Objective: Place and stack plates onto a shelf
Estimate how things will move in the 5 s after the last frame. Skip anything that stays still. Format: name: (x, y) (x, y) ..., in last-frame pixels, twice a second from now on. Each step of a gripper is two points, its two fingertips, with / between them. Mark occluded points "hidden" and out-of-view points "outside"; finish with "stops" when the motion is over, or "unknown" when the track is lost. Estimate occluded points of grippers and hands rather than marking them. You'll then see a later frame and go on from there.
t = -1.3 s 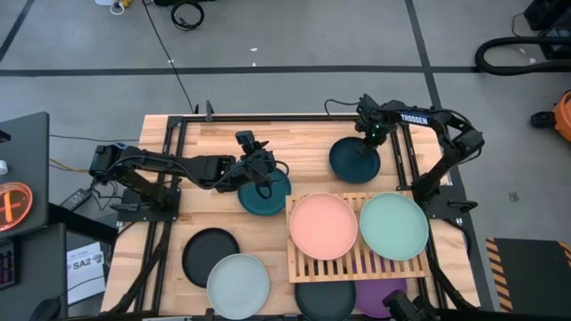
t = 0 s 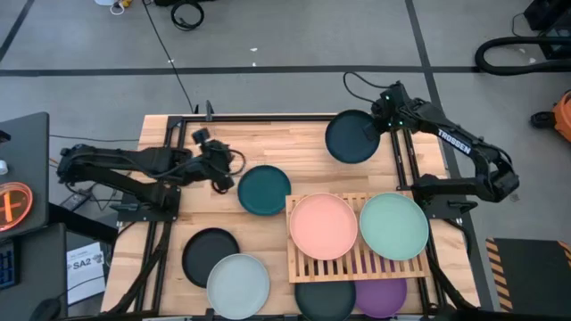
dark blue plate: (352, 136) (346, 135) (341, 133) (335, 132) (335, 177) (328, 205) (325, 220) (324, 223) stops
robot's left gripper: (230, 147)/(234, 156) (230, 162)/(234, 170) (237, 169)/(241, 178) (239, 175)/(242, 183) stops
robot's right gripper: (374, 124)/(374, 124) (375, 105)/(375, 105) (368, 88)/(368, 88) (350, 117)/(350, 117) (344, 154)/(344, 154) (338, 182)/(338, 182) (331, 193)/(331, 193) (331, 195)/(331, 194) (331, 195)/(331, 194) (331, 197)/(332, 192) (330, 197)/(331, 189)

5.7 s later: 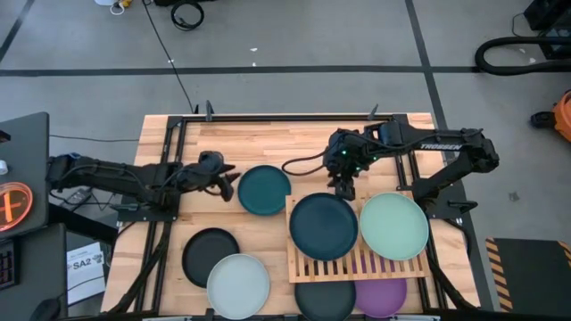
teal plate: (264, 190) (264, 190) (264, 190) (263, 190) (262, 190) (260, 193) (267, 184) (276, 172) (285, 160) (292, 152) (293, 151)
robot's left gripper: (236, 167)/(241, 173) (228, 167)/(234, 170) (234, 177)/(240, 180) (235, 182)/(241, 185) (236, 185)/(241, 188) (240, 184)/(240, 184) (247, 173)/(247, 173) (257, 155)/(257, 156) (264, 142)/(264, 142) (269, 133)/(269, 133) (270, 131)/(270, 131)
robot's right gripper: (328, 187)/(329, 178) (326, 169)/(328, 161) (326, 165)/(328, 157) (324, 164)/(327, 156) (323, 163)/(326, 156) (323, 163)/(326, 156) (322, 163)/(324, 155) (312, 155)/(315, 147) (309, 131)/(313, 122) (310, 125)/(315, 117) (310, 125)/(315, 117)

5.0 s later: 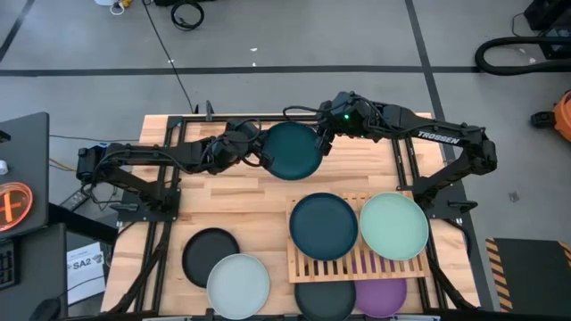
teal plate: (293, 151) (293, 151) (293, 151) (293, 150) (294, 148) (295, 148) (300, 141) (311, 138) (323, 136) (348, 167) (377, 206)
robot's left gripper: (270, 131)/(270, 131) (270, 131)/(270, 131) (270, 131)/(270, 132) (270, 131)/(270, 132) (270, 129)/(270, 129) (270, 130)/(272, 131) (268, 128)/(274, 134) (265, 131)/(272, 137) (255, 141)/(261, 147) stops
robot's right gripper: (310, 125)/(315, 117) (299, 119)/(302, 111) (306, 132)/(309, 124) (309, 134)/(310, 128) (311, 125)/(311, 124) (311, 124)/(312, 124) (316, 117)/(316, 117) (321, 109)/(321, 109) (339, 109)/(339, 109) (371, 142)/(371, 142) (385, 180)/(385, 180)

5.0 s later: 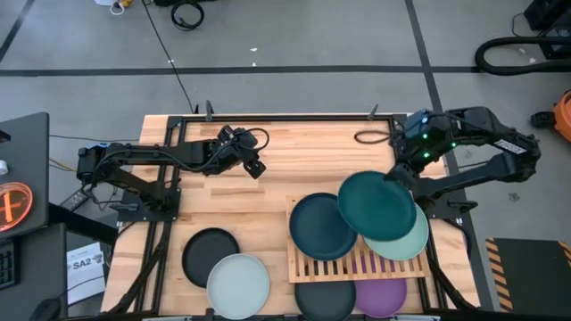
teal plate: (377, 206) (387, 226) (392, 232) (397, 228) stops
robot's left gripper: (255, 141)/(261, 148) (255, 141)/(261, 148) (255, 141)/(261, 148) (255, 141)/(261, 148) (255, 141)/(261, 148) (255, 141)/(261, 148) (255, 141)/(261, 148) (255, 141)/(261, 148) (255, 141)/(261, 148) (255, 141)/(261, 148) (263, 169)/(266, 177)
robot's right gripper: (385, 180)/(385, 180) (394, 196)/(394, 196) (396, 200)/(396, 200) (396, 194)/(396, 193) (395, 196)/(395, 196) (395, 197)/(395, 195) (396, 197)/(395, 195) (396, 199)/(395, 193) (389, 203)/(388, 197) (379, 208)/(379, 203) (358, 205)/(357, 199)

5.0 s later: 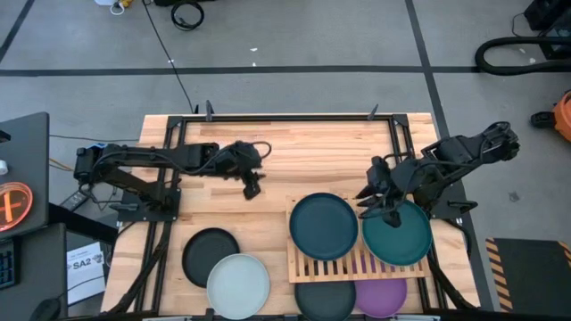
light grey plate: (238, 286) (238, 286) (238, 286) (238, 286) (238, 287) (235, 289) (232, 291) (233, 292) (242, 275) (249, 210) (252, 180)
robot's left gripper: (263, 169)/(266, 177) (245, 217)/(247, 225) (222, 255)/(226, 262) (210, 268)/(215, 274) (209, 267)/(215, 274) (210, 269)/(214, 274) (212, 272)/(212, 272) (213, 272)/(214, 273) (225, 250)/(225, 250) (222, 191)/(223, 192) (220, 147)/(220, 147)
robot's right gripper: (358, 205)/(357, 199) (333, 213)/(332, 206) (315, 232)/(313, 225) (315, 234)/(312, 227) (315, 234)/(312, 227) (315, 234)/(312, 227) (315, 234)/(312, 227) (315, 234)/(312, 227) (312, 227)/(310, 220) (302, 180)/(304, 174) (296, 163)/(298, 157)

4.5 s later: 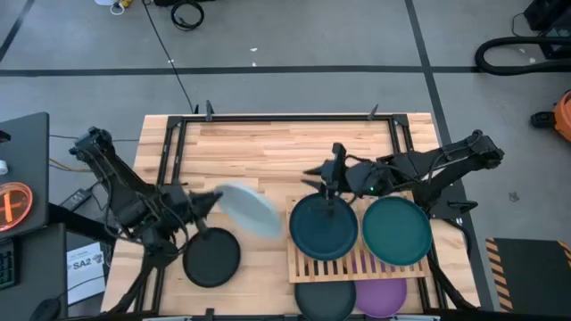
light grey plate: (249, 210) (252, 180) (254, 150) (256, 139) (257, 141) (258, 142) (258, 142) (259, 143) (263, 140) (269, 136) (293, 122)
robot's left gripper: (222, 191)/(223, 192) (220, 147)/(220, 147) (225, 141)/(225, 141) (227, 142)/(227, 142) (227, 143)/(228, 143) (227, 143)/(228, 143) (227, 143)/(228, 143) (228, 142)/(228, 143) (231, 145)/(233, 146) (233, 146)/(239, 150) (239, 153)/(247, 159)
robot's right gripper: (302, 180)/(304, 174) (296, 163)/(298, 157) (286, 145)/(290, 139) (285, 136)/(289, 130) (285, 136)/(289, 131) (291, 133)/(294, 127) (286, 132)/(289, 126) (286, 129)/(288, 125) (288, 125)/(289, 125) (295, 115)/(295, 115) (317, 99)/(317, 99)

